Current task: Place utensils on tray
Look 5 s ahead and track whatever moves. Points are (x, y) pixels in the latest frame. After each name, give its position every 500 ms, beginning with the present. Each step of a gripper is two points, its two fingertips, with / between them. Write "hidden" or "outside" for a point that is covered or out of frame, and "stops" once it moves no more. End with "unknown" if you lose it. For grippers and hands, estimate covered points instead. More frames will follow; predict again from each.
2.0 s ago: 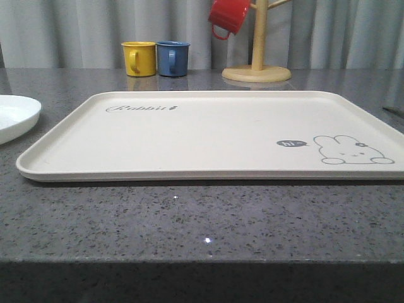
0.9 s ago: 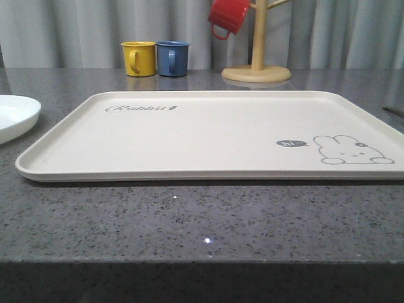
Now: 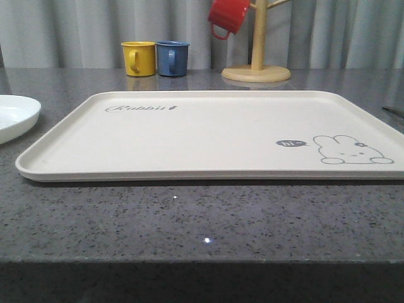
white plate: (16, 117) (16, 117) (16, 117) (16, 117) (16, 117) (16, 117) (17, 92) (60, 64) (132, 96) (153, 118) (158, 122)
robot's left gripper: outside outside outside outside outside/(22, 119) outside/(12, 128) outside/(1, 123) (84, 6)/(84, 7) (194, 102)/(195, 102) (210, 119)/(211, 119) (217, 124)/(219, 125)

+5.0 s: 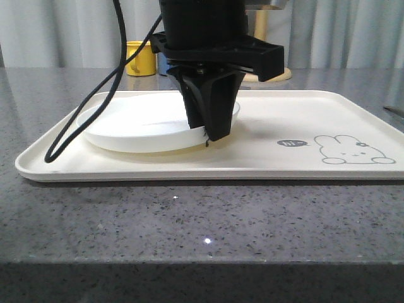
robot's left gripper: (217, 124)/(219, 125) (224, 97)/(248, 104) (144, 28)/(149, 28) outside outside outside outside outside outside stops

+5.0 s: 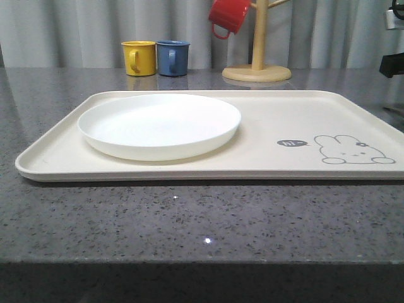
metal fork: (395, 112) (391, 86) (348, 75) (288, 121) (273, 131) stops
robot's right gripper: outside outside (351, 59)/(358, 59) (272, 116)/(278, 117) (264, 118)/(270, 119) (255, 116)/(277, 118) (260, 46)/(284, 47) (347, 42)/(384, 42) outside outside outside

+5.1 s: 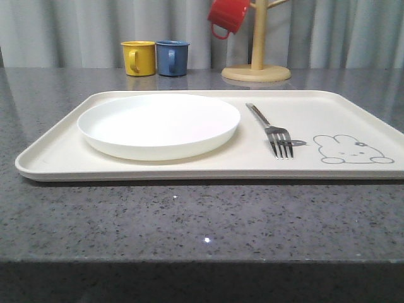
pair of metal chopsticks: hidden hidden (348, 65) (315, 100) (308, 114) (307, 123) (307, 129) stops
robot's right gripper: outside outside (344, 61)/(357, 61) (308, 101)/(319, 102) (304, 109)/(316, 110) (302, 121)/(314, 122) (298, 114)/(321, 116) (349, 29)/(375, 30) outside outside outside

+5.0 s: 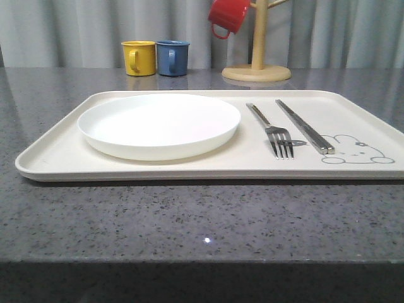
metal spoon: hidden hidden hidden hidden (379, 58) (352, 112) (349, 131) stops
robot's right gripper: outside outside outside outside (362, 47)/(369, 47) (331, 102)/(337, 102) (330, 119)/(336, 119) (324, 119)/(340, 119) (323, 45)/(350, 46) outside outside

